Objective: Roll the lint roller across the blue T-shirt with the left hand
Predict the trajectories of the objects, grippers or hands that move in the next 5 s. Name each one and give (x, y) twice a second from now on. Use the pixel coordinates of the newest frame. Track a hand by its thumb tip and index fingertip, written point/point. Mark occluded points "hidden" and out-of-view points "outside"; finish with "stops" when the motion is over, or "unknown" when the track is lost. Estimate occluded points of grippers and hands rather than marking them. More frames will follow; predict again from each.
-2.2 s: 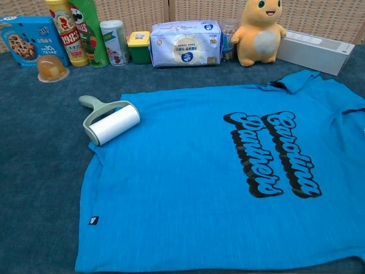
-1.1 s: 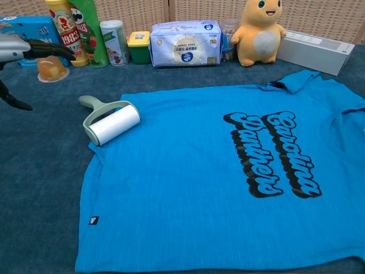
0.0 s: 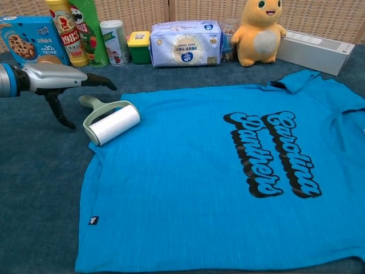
green-handled lint roller: (110, 120) (110, 120) (107, 120) (108, 118) (110, 113) (107, 103) (103, 90) (113, 97) (132, 108) (149, 114) (164, 116)
five-fingered robot hand: (75, 128)/(116, 90) (82, 129)/(108, 106) (83, 126)/(100, 106) (86, 121)/(100, 105) (90, 112)/(103, 101) (87, 101)/(99, 91) (81, 88)/(93, 78) (93, 96)/(103, 85) (112, 107)/(121, 96) (128, 113)/(137, 102) (143, 115)/(152, 104)

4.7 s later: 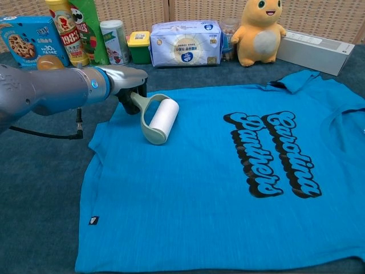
green-handled lint roller: (155, 115) (171, 117) (189, 120) (206, 123) (225, 125) (254, 123) (264, 126) (245, 125) (205, 115) (167, 110) (132, 103)
five-fingered robot hand: (133, 114)/(142, 103) (149, 116)/(158, 105) (166, 119)/(175, 108) (183, 121)/(192, 109) (202, 121)/(211, 109) (231, 119)/(240, 107) (239, 122)/(249, 110) (220, 122)/(230, 110) (182, 112)/(191, 101) (145, 107)/(154, 96) (112, 100)/(120, 89)

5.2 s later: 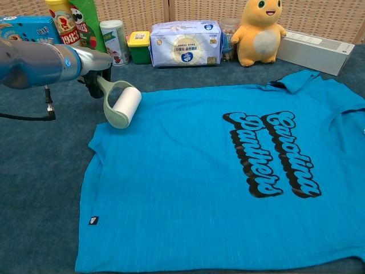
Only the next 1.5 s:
green-handled lint roller: (118, 100) (108, 112) (107, 117) (107, 118)
five-fingered robot hand: (98, 98)/(107, 86) (93, 115)/(116, 87) (68, 107)/(96, 61) outside

